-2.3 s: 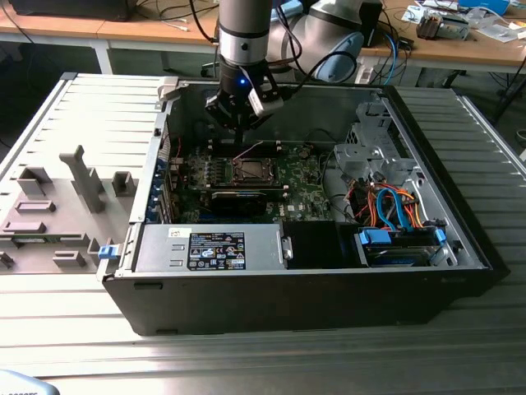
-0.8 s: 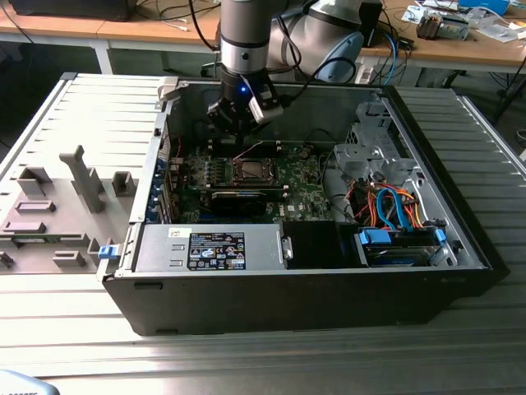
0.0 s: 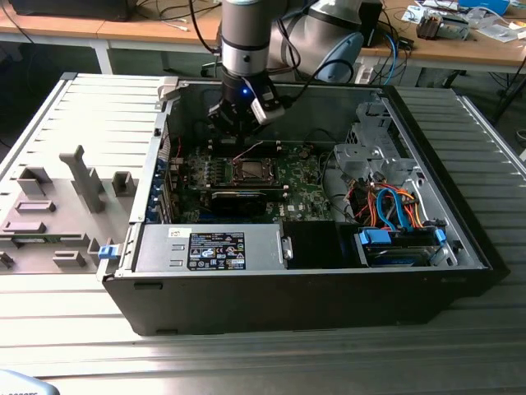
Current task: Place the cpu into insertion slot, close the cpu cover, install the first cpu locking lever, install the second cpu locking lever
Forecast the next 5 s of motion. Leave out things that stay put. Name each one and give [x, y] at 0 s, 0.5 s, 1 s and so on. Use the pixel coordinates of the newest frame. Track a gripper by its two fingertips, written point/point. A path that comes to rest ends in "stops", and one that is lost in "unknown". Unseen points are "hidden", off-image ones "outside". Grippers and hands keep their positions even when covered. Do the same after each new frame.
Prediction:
gripper: [240, 151]/[240, 151] [242, 152]/[242, 152] [244, 153]/[244, 153] [247, 155]/[247, 155] [251, 156]/[251, 156] [256, 157]/[255, 157] [258, 157]/[258, 157] [259, 157]/[259, 157] [259, 157]/[259, 157] [259, 155]/[259, 155] [260, 150]/[260, 150]

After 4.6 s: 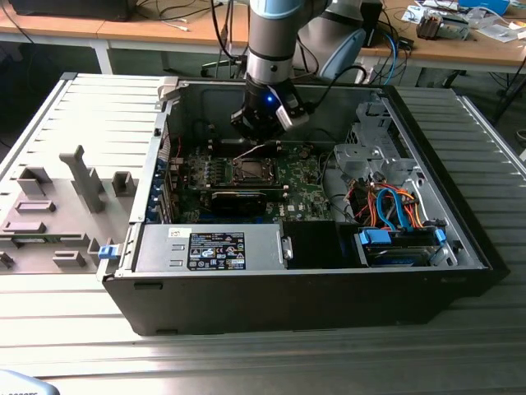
gripper: [259, 154]/[259, 154] [260, 148]/[260, 148] [260, 141]/[260, 141] [261, 133]/[261, 133] [257, 135]/[257, 135] [251, 140]/[250, 140] [249, 145]/[249, 145] [249, 149]/[248, 149] stops

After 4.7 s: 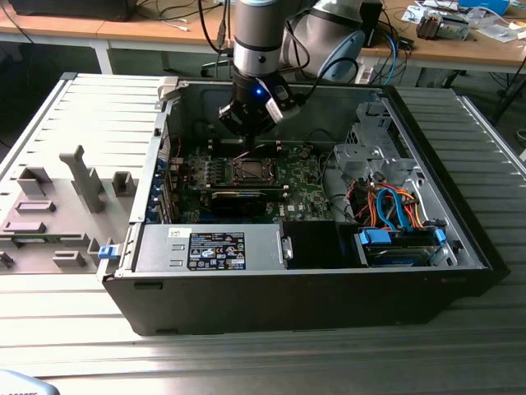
gripper: [250, 150]/[249, 150] [252, 152]/[252, 152] [252, 155]/[252, 155] [253, 156]/[252, 156] stops

